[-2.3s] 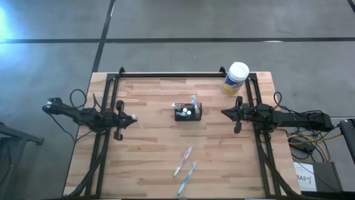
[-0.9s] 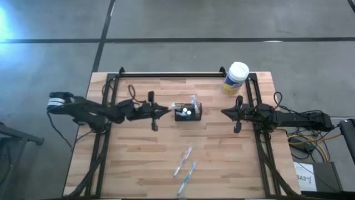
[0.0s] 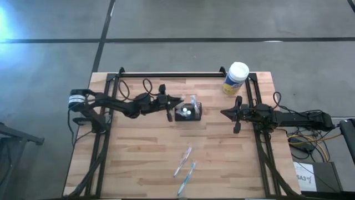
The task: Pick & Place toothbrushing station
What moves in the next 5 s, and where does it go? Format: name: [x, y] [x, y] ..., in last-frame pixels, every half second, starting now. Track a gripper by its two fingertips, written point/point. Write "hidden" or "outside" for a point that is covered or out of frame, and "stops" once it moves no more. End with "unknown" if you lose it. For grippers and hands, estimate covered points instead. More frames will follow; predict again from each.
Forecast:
robot's left gripper: [183, 98]/[184, 99] [185, 101]/[185, 102] [185, 104]/[185, 104] [185, 102]/[185, 104] [183, 102]/[184, 109] [179, 100]/[181, 110] [168, 104]/[168, 112] [152, 111]/[152, 111] [147, 112]/[147, 112] [144, 114]/[144, 114] [143, 114]/[143, 114]

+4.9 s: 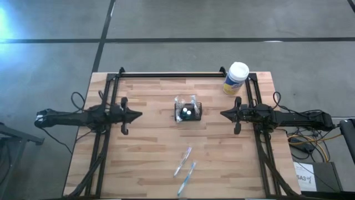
wrapped pink toothbrush: [183, 162] [183, 162] [183, 162] [183, 162] [183, 162] [183, 162] [183, 162] [183, 161] [180, 157] [166, 144] [150, 130]
robot's left gripper: [143, 115]/[143, 115] [149, 119]/[149, 119] [172, 132]/[172, 133] [185, 146]/[185, 147] [183, 150]/[186, 158] [185, 155]/[190, 165] [184, 153]/[188, 162] [181, 153]/[185, 162] [183, 155]/[184, 155] [186, 148]/[186, 149] [160, 129]/[160, 129]

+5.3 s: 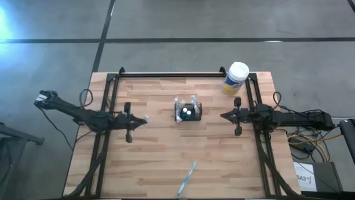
wrapped pink toothbrush: [141, 121] [136, 121] [136, 123] [146, 126] [177, 126] [181, 115] [184, 110] stops
robot's left gripper: [148, 121]/[148, 121] [141, 121]/[141, 121] [139, 123]/[139, 124] [150, 130]/[150, 130] [178, 127]/[178, 127] [185, 110]/[185, 110] [186, 109]/[186, 109] [188, 109]/[188, 109] [185, 106]/[185, 109] [181, 98]/[182, 105] [186, 104]/[186, 104]

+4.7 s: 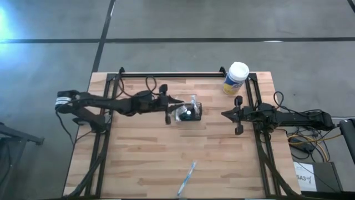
robot's left gripper: [183, 100]/[183, 104] [185, 105]/[185, 105] [181, 102]/[181, 102] [152, 104]/[152, 104] [149, 110]/[149, 110] [148, 112]/[148, 112] [148, 113]/[148, 113] [149, 120]/[149, 120] [149, 123]/[149, 124] [148, 126]/[148, 127] [148, 126]/[148, 127]
robot's right gripper: [221, 113]/[221, 113] [221, 114]/[221, 114] [221, 114]/[221, 114] [221, 114]/[221, 114] [221, 114]/[221, 114] [218, 114]/[218, 114] [208, 129]/[208, 129] [197, 162]/[197, 162] [186, 177]/[186, 176] [189, 183]/[187, 177] [192, 177]/[190, 173]

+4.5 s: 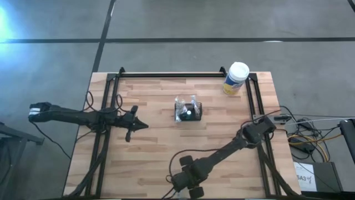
wrapped blue toothbrush: [187, 179] [188, 173] [187, 165] [183, 153] [176, 144] [172, 134] [170, 133] [168, 134] [166, 136] [164, 138] [162, 137]
robot's left gripper: [148, 126]/[148, 127] [148, 126]/[148, 127] [148, 127]/[148, 127] [147, 130]/[147, 131] [150, 132]/[148, 136] [161, 141]/[157, 147] [168, 143]/[163, 150] [164, 136]/[160, 144] [165, 131]/[163, 139] [167, 134]/[164, 141] [167, 138]/[166, 138]
robot's right gripper: [189, 183]/[187, 177] [192, 177]/[190, 173] [195, 163]/[194, 162] [188, 149]/[188, 148] [179, 139]/[178, 139] [175, 130]/[174, 130] [174, 129]/[173, 129] [173, 131]/[172, 130] [169, 132]/[168, 132] stops

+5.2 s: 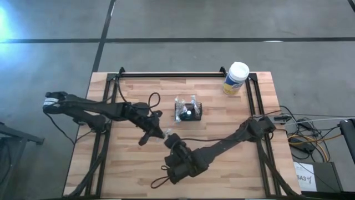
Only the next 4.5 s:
wrapped blue toothbrush: [161, 136] [149, 128] [150, 129] [151, 130] [153, 131] [157, 133] [158, 133] [161, 133] [190, 125] [212, 121]
robot's left gripper: [165, 137]/[165, 137] [159, 127]/[159, 128] [155, 126]/[155, 127] [156, 126]/[156, 127] [164, 132]/[163, 133] [168, 132]/[168, 133] [168, 132]/[168, 133] [168, 131]/[167, 135] [156, 125]/[152, 135] [135, 121]/[135, 121]
robot's right gripper: [169, 136]/[169, 135] [184, 135]/[184, 134] [180, 140]/[180, 137] [178, 132]/[178, 127] [168, 132]/[168, 122] [162, 133]/[163, 124] [162, 131]/[162, 127] [164, 129]/[164, 128] [183, 123]/[183, 122] [212, 116]/[212, 116]

